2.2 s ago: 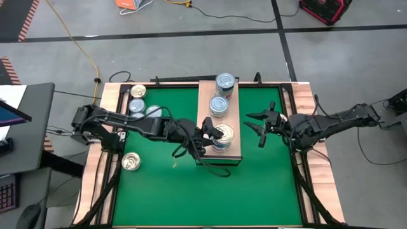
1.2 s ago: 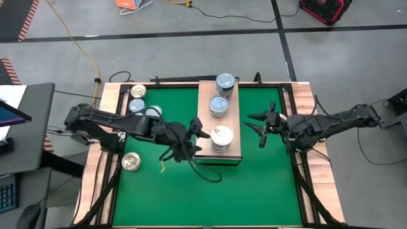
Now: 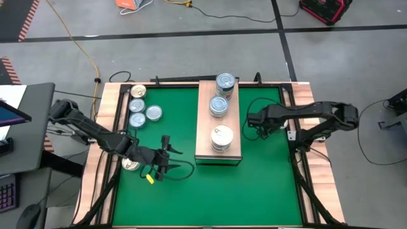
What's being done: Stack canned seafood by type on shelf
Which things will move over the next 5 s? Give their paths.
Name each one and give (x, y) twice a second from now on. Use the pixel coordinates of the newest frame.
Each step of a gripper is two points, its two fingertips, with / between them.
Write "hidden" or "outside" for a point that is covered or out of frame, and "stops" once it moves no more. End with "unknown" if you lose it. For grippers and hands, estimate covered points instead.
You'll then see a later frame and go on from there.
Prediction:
gold-lidded can: (280, 122) (280, 122) (280, 123) (279, 129) (277, 137) (277, 137) hidden hidden hidden hidden (270, 147)
robot's left gripper: (183, 155)/(181, 165) (179, 157)/(178, 167) (177, 155)/(176, 166) (177, 153)/(176, 164) (177, 153)/(177, 164) (177, 156)/(176, 167) (177, 156)/(176, 167) (177, 157)/(176, 167) (177, 162)/(175, 173) (176, 164)/(174, 175) (175, 165)/(173, 175)
robot's right gripper: (273, 127)/(277, 123) (272, 126)/(276, 123) (273, 128)/(275, 126) (273, 137)/(273, 137) (269, 139)/(270, 138) (274, 140)/(276, 138) (265, 149)/(267, 147) (265, 148)/(267, 146) (265, 145)/(271, 138) (268, 144)/(277, 135) (267, 149)/(275, 141)

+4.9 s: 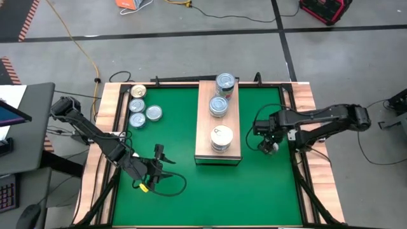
gold-lidded can: (270, 146) (268, 148) (266, 149) (252, 135) (233, 137) (222, 136) (221, 135) (221, 132) stops
robot's left gripper: (175, 165)/(173, 175) (175, 164)/(172, 175) (175, 165)/(172, 175) (176, 161)/(174, 172) (176, 147)/(177, 157) stops
robot's right gripper: (267, 149)/(276, 141) (268, 151)/(274, 144) (267, 150)/(272, 144) (256, 137)/(259, 130) (239, 138)/(240, 132) (225, 134)/(227, 128) (225, 133)/(227, 127) (223, 134)/(226, 128) (227, 136)/(231, 130) (228, 138)/(231, 133) (230, 137)/(236, 133)

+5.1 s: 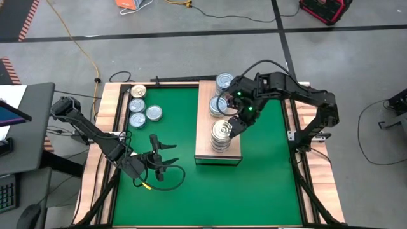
robot's left gripper: (177, 147)/(179, 158) (169, 152)/(169, 163) (159, 139)/(162, 149) (150, 123)/(154, 130) (145, 121)/(150, 127) (140, 118)/(145, 125) (141, 124)/(144, 128) (148, 134)/(149, 136) (160, 146)/(160, 146) (166, 147)/(164, 153) (169, 147)/(161, 158)
robot's right gripper: (230, 137)/(236, 133) (246, 141)/(251, 133) (240, 159)/(243, 149) (233, 156)/(236, 148) stops

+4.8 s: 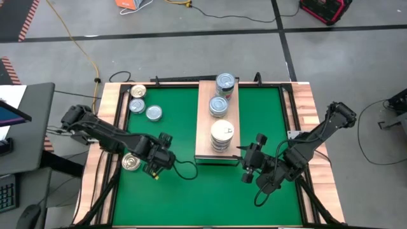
blue can with silver lid: hidden hidden hidden hidden (167, 135) (189, 107) (218, 80) (226, 71) (227, 76) stops
robot's left gripper: (167, 148)/(161, 160) (164, 143)/(156, 151) (158, 140)/(153, 144) (159, 140)/(156, 145) (166, 135)/(165, 141) (187, 99)/(186, 103) (217, 67)/(216, 69) (223, 66)/(223, 68) (226, 70)/(227, 71) (224, 74)/(225, 74) (224, 73)/(225, 76)
robot's right gripper: (234, 155)/(237, 147) (234, 155)/(237, 147) (234, 155)/(237, 147) (236, 156)/(239, 147) (243, 145)/(247, 138) (252, 129)/(256, 123) (263, 113)/(268, 107) (267, 111)/(271, 104) stops

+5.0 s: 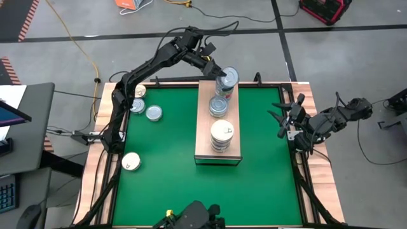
silver-lidded can: (154, 113) (154, 113) (154, 113) (154, 113) (154, 113) (154, 113) hidden hidden (154, 114) (157, 120) (159, 125)
robot's left gripper: (224, 73)/(225, 76) (222, 69)/(224, 74) (210, 61)/(212, 70) (198, 85)/(199, 93) (190, 92)/(193, 99) (161, 103)/(165, 111) (151, 105)/(155, 113) (156, 107)/(158, 116) (156, 115)/(156, 124) (156, 119)/(158, 128) (162, 128)/(162, 135)

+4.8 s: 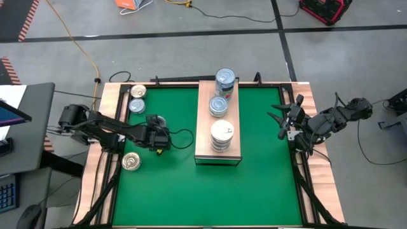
silver-lidded can: (158, 123) (160, 127) (160, 128) (160, 128) (160, 128) (160, 128) (160, 128) hidden hidden hidden (149, 132)
robot's left gripper: (158, 124)/(159, 133) (166, 133)/(165, 140) (164, 132)/(164, 139) (159, 128)/(160, 133) (160, 136)/(161, 140) (159, 142)/(159, 142) (161, 134)/(161, 136) (160, 129)/(162, 137) (160, 134)/(160, 134) (157, 139)/(157, 139) (161, 149)/(161, 150)

